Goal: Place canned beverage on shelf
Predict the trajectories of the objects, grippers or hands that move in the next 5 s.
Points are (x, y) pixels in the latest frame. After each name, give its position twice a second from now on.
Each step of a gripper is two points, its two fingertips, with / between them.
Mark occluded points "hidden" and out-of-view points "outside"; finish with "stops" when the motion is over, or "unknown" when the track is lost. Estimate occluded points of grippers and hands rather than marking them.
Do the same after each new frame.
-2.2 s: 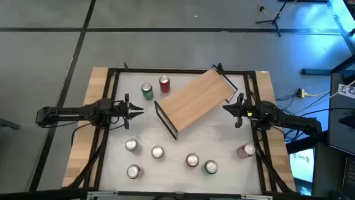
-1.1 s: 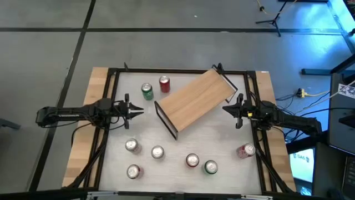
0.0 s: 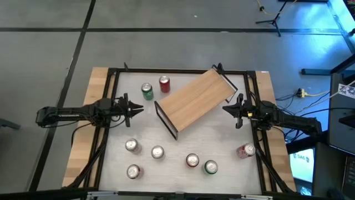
robot's left gripper: (144, 107)/(144, 110) (141, 99)/(144, 104) (141, 96)/(143, 101) (141, 95)/(143, 101) (140, 93)/(143, 101) (139, 92)/(136, 102) (149, 102)/(148, 114) (139, 119)/(139, 133) (133, 135)/(134, 149) stops

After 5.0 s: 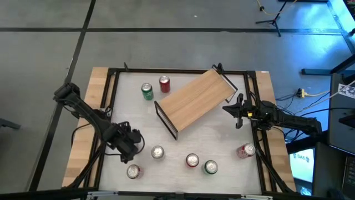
silver soda can: (133, 146) hidden hidden hidden hidden hidden hidden hidden (144, 143) (149, 139) (157, 132)
robot's left gripper: (131, 136)/(133, 151) (132, 137)/(134, 152) (133, 137)/(135, 152) (135, 139)/(137, 154) (134, 140)/(136, 154) (133, 141)/(135, 152) (134, 140)/(136, 150) (136, 140)/(139, 150) (138, 135)/(141, 146) (144, 128)/(148, 138) (150, 123)/(153, 132)
robot's right gripper: (222, 108)/(222, 108) (222, 108)/(222, 108) (222, 108)/(222, 108) (222, 108)/(222, 108) (222, 108)/(222, 108) (222, 108)/(222, 108) (222, 108)/(222, 108) (225, 108)/(225, 102) (231, 108)/(229, 100) (235, 103)/(232, 96) (235, 104)/(232, 96)

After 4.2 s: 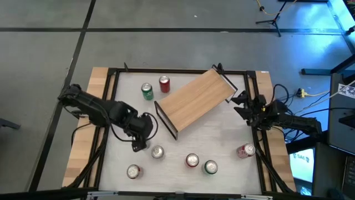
silver soda can: (144, 143) (152, 136) (160, 130) (167, 123) (171, 115) (175, 108) (178, 104) (180, 103) (182, 102) stops
robot's left gripper: (140, 132)/(143, 143) (146, 126)/(150, 136) (152, 122)/(156, 131) (162, 112)/(165, 122) (165, 98)/(168, 108) (169, 98)/(173, 107) (174, 96)/(177, 106) (179, 94)/(181, 105) (179, 94)/(181, 105) (178, 93)/(181, 105) (177, 91)/(179, 103)
robot's right gripper: (234, 107)/(231, 99) (235, 104)/(232, 96) (235, 105)/(232, 95) (233, 108)/(230, 97) (230, 102)/(229, 90) (200, 102)/(201, 89) (183, 111)/(181, 98) (181, 112)/(179, 100) (181, 111)/(179, 100) (181, 112)/(179, 101) (183, 107)/(181, 96)

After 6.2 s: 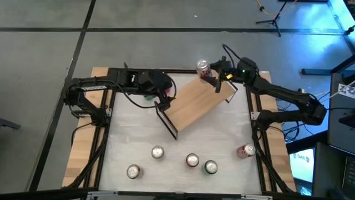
silver soda can: (204, 71) (206, 72) (207, 72) (208, 72) (208, 72) (208, 73) (210, 74) stops
robot's left gripper: (171, 85)/(176, 97) (173, 84)/(178, 96) (173, 84)/(178, 96) (173, 84)/(178, 96) (173, 84)/(178, 96) (173, 84)/(178, 96) (173, 84)/(178, 96) (173, 84)/(178, 96) (173, 84)/(178, 96) (173, 84)/(178, 96) (174, 92)/(178, 105)
robot's right gripper: (202, 75)/(204, 66) (207, 74)/(211, 65) (205, 74)/(210, 66) (205, 76)/(210, 68) (205, 76)/(210, 68) (205, 76)/(210, 68) (204, 78)/(210, 68) (205, 77)/(211, 67) (207, 76)/(213, 65) (208, 69)/(215, 58) (208, 71)/(211, 57)

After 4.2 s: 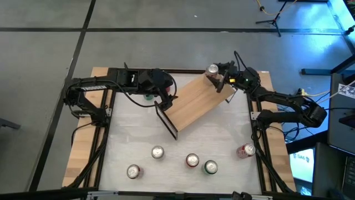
robot's left gripper: (173, 84)/(178, 96) (173, 84)/(178, 97) (175, 97)/(178, 111) (172, 109)/(176, 123) (170, 126)/(173, 140) (159, 140)/(163, 154) (155, 147)/(160, 161) (155, 143)/(160, 156) (154, 145)/(158, 158) stops
robot's right gripper: (208, 75)/(214, 64) (208, 67)/(214, 55) (209, 77)/(209, 62) (210, 84)/(206, 70) (206, 100)/(200, 85) (205, 119)/(196, 104) (201, 127)/(194, 112) stops

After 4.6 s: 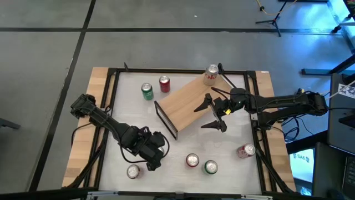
silver soda can: (158, 153) hidden hidden hidden hidden hidden hidden (175, 148) (177, 133) (182, 118) (185, 113)
robot's left gripper: (154, 144)/(159, 157) (154, 146)/(159, 161) (155, 143)/(160, 158) (156, 143)/(161, 158) (157, 143)/(162, 157) (157, 145)/(161, 156) (158, 146)/(162, 157) (163, 142)/(168, 153) (172, 125)/(176, 136) (178, 108)/(182, 119) (181, 104)/(185, 115)
robot's right gripper: (201, 126)/(194, 112) (201, 127)/(194, 112) (201, 127)/(194, 112) (201, 127)/(194, 112) (201, 127)/(194, 112) (201, 127)/(194, 112) (201, 127)/(194, 112) (207, 121)/(201, 106) (206, 121)/(201, 106) (199, 122)/(194, 108) (193, 118)/(190, 104)

